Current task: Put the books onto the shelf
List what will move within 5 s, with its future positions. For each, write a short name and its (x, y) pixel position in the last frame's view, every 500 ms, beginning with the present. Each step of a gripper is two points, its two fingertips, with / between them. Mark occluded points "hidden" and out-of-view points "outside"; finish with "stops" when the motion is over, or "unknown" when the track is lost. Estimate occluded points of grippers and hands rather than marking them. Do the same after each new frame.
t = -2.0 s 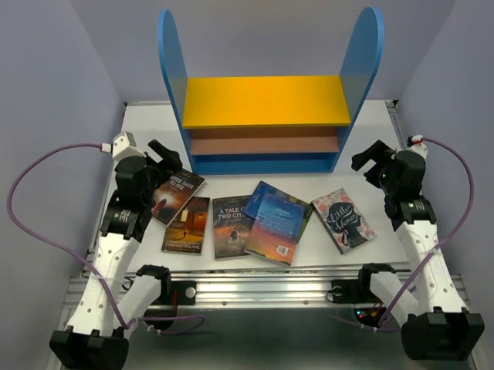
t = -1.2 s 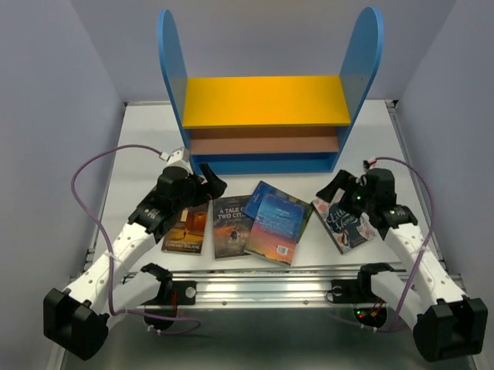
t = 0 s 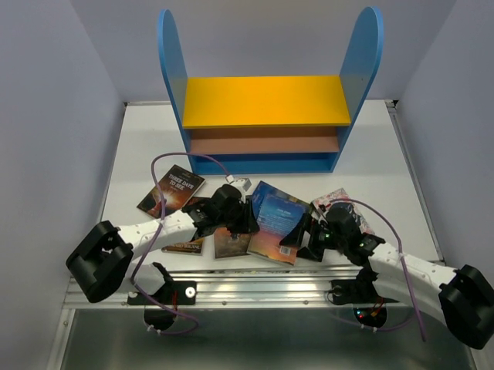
blue and orange Jane Eyre book: (276, 229) (276, 228) (277, 226) (277, 223) (273, 218) (266, 210) (261, 209) (256, 212) (249, 218) (246, 222) (246, 225)
robot's left gripper: (253, 228)/(259, 229) (254, 228)/(256, 228) (256, 228)/(258, 228) (256, 227)/(257, 227) (253, 225)/(255, 225) (251, 228)/(252, 228) (241, 222)/(257, 222) (234, 183)/(259, 178) (225, 199)/(251, 191) (226, 204)/(251, 195) (235, 210)/(247, 205)
robot's right gripper: (280, 244)/(294, 255) (277, 244)/(289, 253) (282, 245)/(291, 250) (284, 242)/(292, 246) (283, 238)/(289, 240) (274, 216)/(278, 216) (268, 212)/(273, 212) (263, 220)/(267, 218) (259, 222)/(264, 220) (255, 227)/(260, 225) (255, 230)/(259, 227)

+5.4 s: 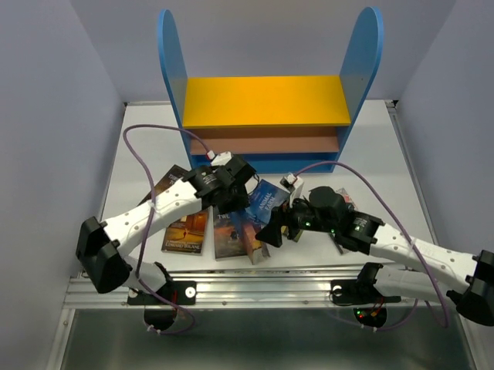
blue and orange Jane Eyre book: (246, 227) (241, 224) (240, 207) (246, 169) (260, 103) (269, 68) (260, 86) (250, 102) stops
robot's left gripper: (234, 209)/(245, 206) (228, 210)/(234, 209) (232, 195)/(238, 194) (232, 160)/(239, 160) (247, 74)/(255, 72) (253, 54)/(260, 50) (232, 84)/(237, 78) (222, 111)/(237, 89) (228, 116)/(252, 100) (191, 151)/(218, 142) (157, 157)/(182, 141)
robot's right gripper: (255, 237)/(268, 223) (263, 221)/(281, 209) (274, 204)/(296, 199) (295, 192)/(317, 196) (299, 191)/(321, 195) (299, 189)/(323, 193) (297, 190)/(321, 194) (290, 187)/(315, 190) (275, 157)/(298, 159) (295, 108)/(303, 109) (291, 104)/(297, 104)

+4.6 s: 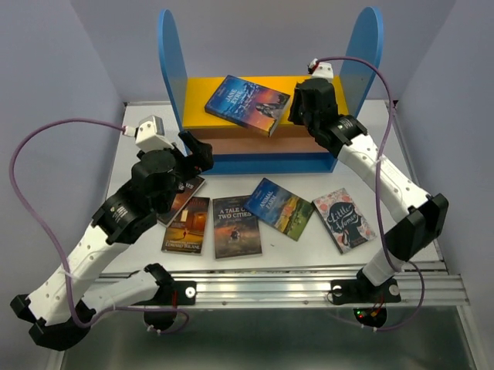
blue and orange Jane Eyre book: (248, 105) (247, 104) (235, 102) (225, 102) (224, 101) (224, 101) (224, 101) (223, 101) (219, 101) stops
robot's left gripper: (182, 156)/(210, 145) (155, 149)/(179, 133) (158, 128)/(183, 115) (169, 128)/(194, 117) (190, 128)/(213, 118) (192, 128)/(214, 118) (194, 128)/(210, 120) (197, 125)/(206, 120) (194, 121)/(202, 116) (194, 119)/(202, 114) (195, 131)/(218, 124)
robot's right gripper: (293, 107)/(300, 108) (289, 102)/(294, 102) (272, 93)/(278, 92) (258, 88)/(264, 87) (257, 87)/(263, 87) (257, 88)/(264, 88) (258, 90)/(265, 91) (258, 94)/(264, 95) (254, 97)/(259, 97) (254, 97)/(260, 97) (272, 99)/(301, 102)

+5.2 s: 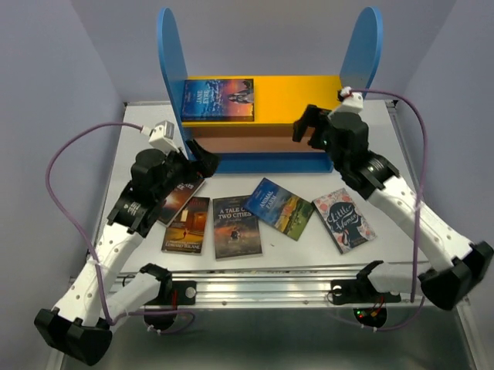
blue and green Animal Farm book: (279, 209) (279, 209) (279, 209) (279, 209) (279, 209) (280, 208) (281, 205) (281, 203) (278, 198) (272, 191) (268, 157)
robot's left gripper: (198, 163)/(220, 158) (235, 202)/(254, 199) (259, 218)/(279, 211) (263, 226)/(281, 214) (264, 224)/(282, 212) (264, 218)/(280, 206) (262, 214)/(275, 207) (268, 205)/(268, 205) (272, 202)/(273, 201) (263, 192)/(264, 191) (257, 167)/(259, 167)
robot's right gripper: (295, 123)/(323, 128) (293, 191)/(317, 192) (287, 189)/(312, 192) (290, 173)/(314, 179) (283, 180)/(305, 186) (278, 188)/(299, 195) (276, 189)/(296, 196) (276, 190)/(296, 197) (278, 186)/(298, 192) (293, 184)/(313, 193) (310, 180)/(332, 191)

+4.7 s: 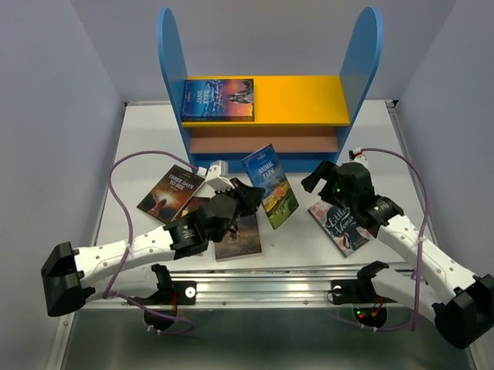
blue and green Animal Farm book: (270, 187) (266, 137) (258, 95) (241, 81) (226, 89) (221, 94) stops
robot's left gripper: (260, 188)/(262, 187) (254, 148)/(256, 148) (253, 82)/(255, 81) (237, 87)/(238, 86) (220, 99)/(221, 97) (216, 105)/(216, 103) (213, 107)/(213, 105) (213, 113)/(214, 101) (213, 122)/(216, 97) (206, 122)/(220, 98) (215, 115)/(215, 115)
robot's right gripper: (304, 181)/(325, 191) (310, 181)/(333, 193) (309, 177)/(331, 188) (307, 176)/(330, 186) (303, 179)/(327, 188) (301, 179)/(324, 188) (299, 180)/(323, 189) (298, 180)/(321, 188) (294, 179)/(318, 186) (281, 172)/(303, 172) (270, 132)/(291, 128)

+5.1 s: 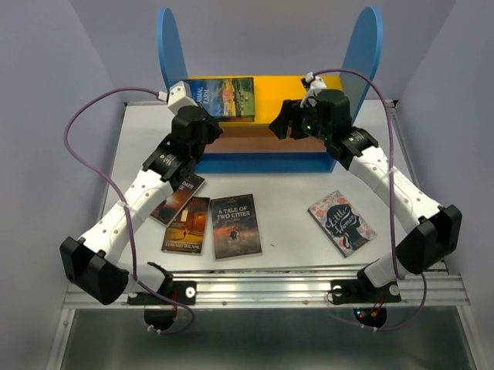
dark A Tale of Two Cities book: (235, 227) (235, 227) (235, 227) (235, 227) (235, 227) (235, 227) (235, 227) (236, 227) (241, 226) (247, 223) (249, 223)
robot's left gripper: (216, 119)/(216, 119) (210, 120)/(210, 120) (209, 120)/(209, 120) (206, 120)/(206, 120) (203, 118)/(203, 118) (204, 124)/(206, 123) (197, 173)/(219, 166) (208, 225)/(227, 217) (217, 230)/(228, 225) (225, 227)/(231, 225) (226, 227)/(232, 224)
robot's right gripper: (270, 125)/(287, 122) (265, 112)/(271, 111) (256, 112)/(262, 110) (254, 112)/(260, 110) (254, 112)/(260, 110) (256, 111)/(267, 108) (288, 140)/(315, 138) (274, 215)/(295, 215) (261, 216)/(280, 218) (251, 220)/(268, 223) (252, 217)/(264, 219)

